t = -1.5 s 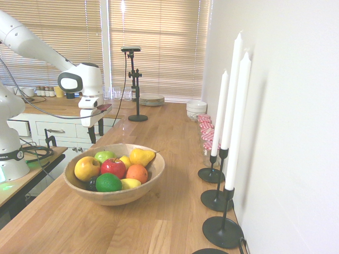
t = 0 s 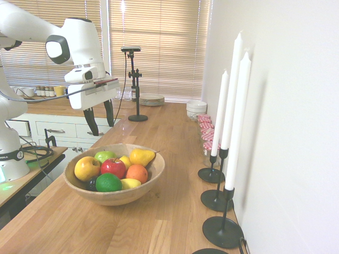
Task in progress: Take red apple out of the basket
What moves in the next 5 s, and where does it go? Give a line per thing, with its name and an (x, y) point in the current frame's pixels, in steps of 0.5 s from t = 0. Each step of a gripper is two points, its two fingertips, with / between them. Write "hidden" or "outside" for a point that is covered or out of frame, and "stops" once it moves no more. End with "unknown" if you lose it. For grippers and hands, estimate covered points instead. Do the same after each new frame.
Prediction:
red apple: (113, 170) (114, 170) (116, 171) (118, 171) (117, 170) (119, 160) (127, 136) (138, 112) (138, 127) (137, 138) (137, 145)
robot gripper: (96, 135)/(112, 126) (98, 151)/(112, 140) (100, 167)/(113, 154) (102, 182)/(114, 168) (109, 181)/(119, 167) (115, 170)/(123, 157) (123, 143)/(129, 131) (135, 117)/(139, 109) (136, 131)/(139, 124) (135, 141)/(139, 134) (134, 148)/(138, 141)

